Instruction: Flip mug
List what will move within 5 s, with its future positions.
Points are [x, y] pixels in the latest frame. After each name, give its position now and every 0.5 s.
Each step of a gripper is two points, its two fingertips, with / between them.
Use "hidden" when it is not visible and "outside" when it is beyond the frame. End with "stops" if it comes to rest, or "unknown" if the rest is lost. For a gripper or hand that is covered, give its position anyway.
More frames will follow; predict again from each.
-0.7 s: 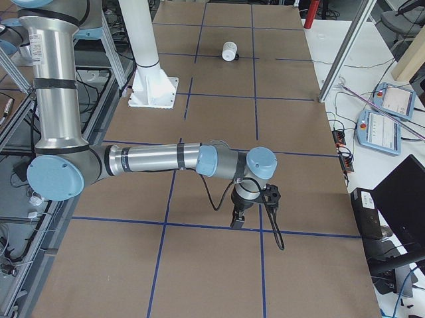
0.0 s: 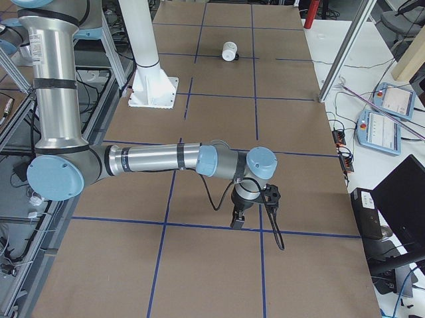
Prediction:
white mug: [230, 52] [230, 52] [229, 52] [229, 52] [229, 52] [229, 52] [231, 51] [233, 49] [235, 48] [235, 62] [235, 75]
left gripper: outside outside outside [228, 40]/[228, 44] [227, 42]/[227, 45] [227, 43]/[227, 45] [229, 43]/[228, 45] [232, 44]/[230, 45] [236, 43]/[234, 42] [237, 60]/[236, 59] [239, 76]/[238, 74]

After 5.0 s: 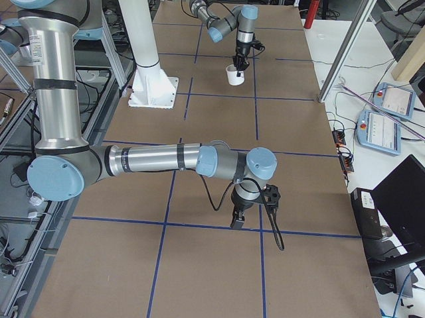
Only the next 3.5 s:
white mug: [235, 75] [231, 81] [227, 87] [224, 90] stops
left gripper: [239, 76]/[238, 74] [239, 74]/[236, 70] [239, 71]/[234, 67] [242, 53]/[237, 49] [250, 22]/[245, 17] outside outside outside

